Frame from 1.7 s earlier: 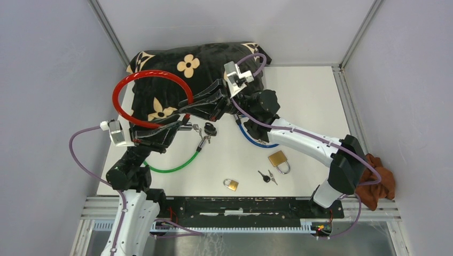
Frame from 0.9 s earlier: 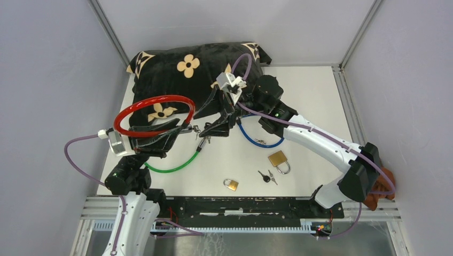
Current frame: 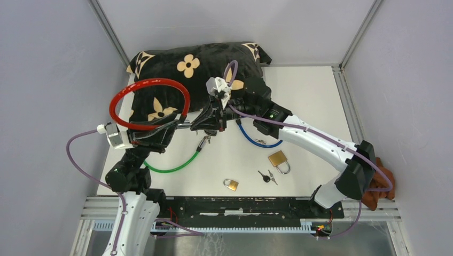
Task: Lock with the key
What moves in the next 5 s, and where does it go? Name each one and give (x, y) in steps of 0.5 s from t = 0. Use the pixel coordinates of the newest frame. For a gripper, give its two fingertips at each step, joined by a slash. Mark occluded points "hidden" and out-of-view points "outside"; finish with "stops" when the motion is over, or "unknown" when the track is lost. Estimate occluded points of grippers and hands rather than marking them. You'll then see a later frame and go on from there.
red cable lock: (150, 105) (147, 93) (149, 98) (154, 105) (160, 111) (164, 113) (162, 111) (163, 109) (192, 107) (220, 122) (241, 142)
silver keys of red lock: (195, 127) (193, 124) (193, 125) (195, 128) (197, 132) (197, 133) (197, 132) (204, 132) (244, 132) (266, 131) (274, 131)
robot's left gripper: (176, 114)/(177, 117) (175, 111)/(176, 113) (174, 111)/(175, 113) (176, 113)/(178, 116) (181, 118)/(182, 121) (181, 119)/(183, 121) (180, 118)/(182, 121) (180, 118)/(182, 120) (184, 116)/(186, 118) (217, 138)/(219, 140) (222, 135)/(223, 138)
robot's right gripper: (191, 126)/(191, 126) (190, 122)/(190, 122) (189, 128)/(193, 113) (199, 132)/(203, 108) (185, 109)/(185, 108) (195, 121)/(197, 96) (195, 138)/(194, 127) (194, 130)/(194, 130) (246, 138)/(246, 138) (277, 122)/(277, 122) (274, 127)/(274, 127)

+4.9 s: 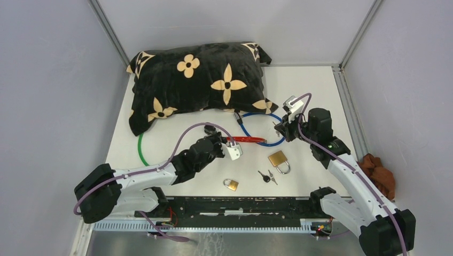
red cable lock: (241, 140) (240, 156) (240, 160) stops
green cable lock: (170, 151) (170, 151) (170, 151) (170, 151) (170, 151) (171, 147) (172, 140) (177, 140) (182, 139) (186, 140) (188, 139)
silver keys of red lock: (277, 129) (257, 146) (248, 157) (245, 158) stops
silver keys of green lock: hidden (208, 139) hidden hidden hidden hidden (213, 147) (217, 147) (222, 147) (223, 147) (222, 143)
robot's left gripper: (222, 134)/(223, 136) (223, 156)/(223, 164) (226, 151)/(229, 171) (161, 117)/(177, 112) (144, 125)/(157, 113) (140, 110)/(161, 106) (164, 138)/(175, 155) (172, 146)/(176, 164) (178, 150)/(178, 152) stops
robot's right gripper: (276, 126)/(276, 126) (252, 145)/(252, 145) (245, 153)/(246, 152) (213, 155)/(214, 138) (195, 161)/(190, 145) (192, 160)/(192, 160) (189, 154)/(189, 154) (194, 158)/(194, 158) (200, 154)/(199, 147) (202, 155)/(200, 139) (195, 144)/(195, 143)

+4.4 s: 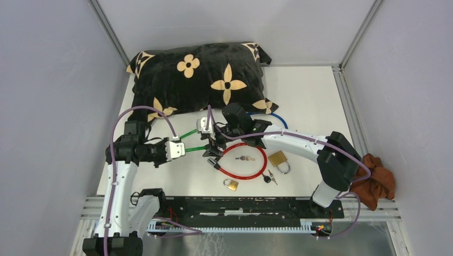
green cable lock: (185, 140) (187, 139) (193, 133) (202, 122) (208, 111) (208, 115) (207, 121) (203, 118) (195, 113) (188, 113) (184, 116)
silver keys of green lock: (223, 147) (222, 144) (233, 137) (245, 130) (252, 125) (254, 125) (253, 125) (249, 127) (242, 130) (223, 133) (211, 139)
robot's left gripper: (178, 155)/(178, 156) (178, 153)/(178, 155) (179, 137)/(186, 156) (173, 113)/(189, 133) (172, 119)/(189, 133) (188, 126)/(199, 141) (203, 138)/(207, 147) (207, 139)/(210, 146) (203, 134)/(204, 135) (193, 130)/(194, 132) (194, 130)/(195, 132)
robot's right gripper: (203, 155)/(202, 140) (195, 143)/(195, 143) (201, 139)/(201, 138) (228, 111)/(228, 110) (234, 104)/(234, 103) (244, 108)/(244, 107) (241, 108)/(241, 107) (239, 107)/(239, 106) (231, 108)/(231, 107) (214, 117)/(215, 110) (207, 121)/(207, 120)

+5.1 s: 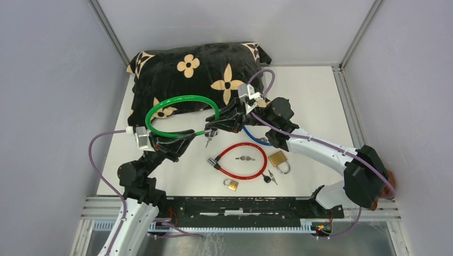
green cable lock: (182, 117) (176, 111) (168, 111) (165, 112) (165, 110) (173, 109) (190, 115) (202, 113) (201, 119) (198, 122) (193, 127)
silver keys of green lock: (209, 141) (205, 135) (201, 133) (198, 138) (199, 137) (203, 140) (217, 147) (231, 142) (228, 147) (223, 150) (210, 158)
robot's left gripper: (194, 130)/(195, 132) (192, 126)/(193, 128) (188, 122)/(190, 125) (188, 122)/(191, 127) (189, 124)/(190, 125) (192, 125)/(194, 126) (189, 143)/(198, 135) (188, 127)/(198, 129) (203, 111)/(212, 106) (209, 106)/(210, 106) (211, 116)/(212, 116)
robot's right gripper: (206, 122)/(206, 120) (199, 118)/(199, 116) (189, 118)/(189, 116) (187, 117)/(187, 115) (186, 117)/(186, 115) (197, 120)/(198, 119) (210, 123)/(211, 122) (221, 121)/(222, 120) (215, 130)/(216, 129) (213, 132)/(214, 131) (209, 144)/(217, 130)

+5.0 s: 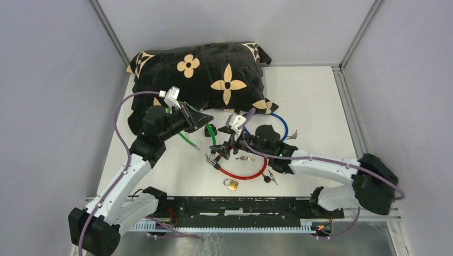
green cable lock: (193, 127) (190, 119) (201, 132) (205, 131) (209, 129) (226, 130) (228, 123) (226, 120) (226, 120) (221, 116) (196, 108)
silver keys of green lock: (210, 158) (200, 153) (204, 169) (206, 168) (206, 164) (214, 166) (220, 156) (210, 152) (212, 155) (216, 151) (209, 143)
robot's left gripper: (211, 117)/(212, 117) (211, 134)/(212, 136) (216, 153)/(216, 154) (219, 155)/(218, 157) (217, 146)/(218, 148) (210, 134)/(211, 135) (214, 141)/(218, 145) (212, 139)/(216, 143) (207, 133)/(215, 141) (211, 139)/(212, 140) (195, 127)/(196, 128)
robot's right gripper: (211, 145)/(218, 129) (237, 120)/(245, 95) (219, 98)/(223, 71) (196, 109)/(197, 88) (201, 99)/(201, 97) (244, 116)/(246, 114) (247, 107)/(249, 106) (246, 104)/(247, 102) (246, 103)/(248, 101) (245, 100)/(247, 98) (208, 82)/(210, 79)

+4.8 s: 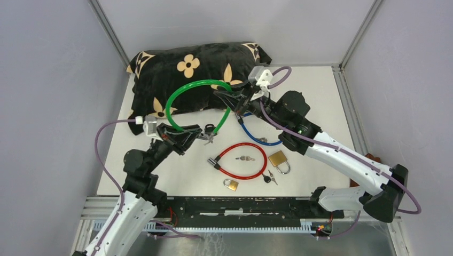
green cable lock: (199, 108) (191, 108) (188, 107) (183, 108) (196, 116) (199, 117) (189, 116) (178, 115) (171, 113) (169, 114) (167, 114)
robot's left gripper: (200, 126)/(201, 127) (195, 129)/(195, 130) (195, 130)/(196, 131) (194, 129)/(195, 130) (191, 125)/(192, 127) (190, 125)/(192, 126) (192, 126)/(193, 128) (189, 125)/(190, 127) stops
robot's right gripper: (217, 88)/(218, 85) (204, 80)/(206, 77) (202, 79)/(204, 76) (194, 84)/(196, 81) (209, 116)/(213, 100) (228, 133)/(227, 111) (231, 124)/(230, 123) (205, 113)/(205, 111) (196, 113)/(196, 111) (194, 116)/(194, 114) (192, 115)/(192, 112)

